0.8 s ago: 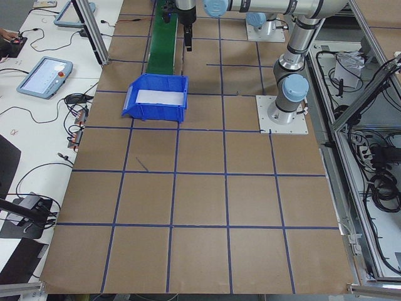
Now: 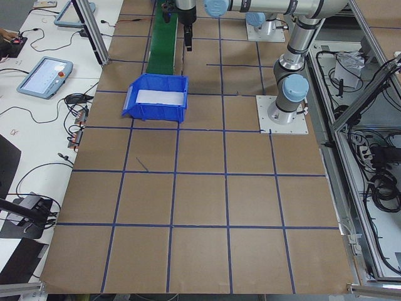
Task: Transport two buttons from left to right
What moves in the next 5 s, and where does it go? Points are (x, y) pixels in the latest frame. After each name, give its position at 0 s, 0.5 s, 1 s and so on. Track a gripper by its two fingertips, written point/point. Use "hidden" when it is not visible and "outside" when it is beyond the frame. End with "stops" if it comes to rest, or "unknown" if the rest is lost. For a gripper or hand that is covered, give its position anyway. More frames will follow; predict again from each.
robot's right gripper: outside outside outside outside outside (172, 4)/(159, 2) (173, 7)/(161, 5) (172, 5)/(166, 4) outside outside outside

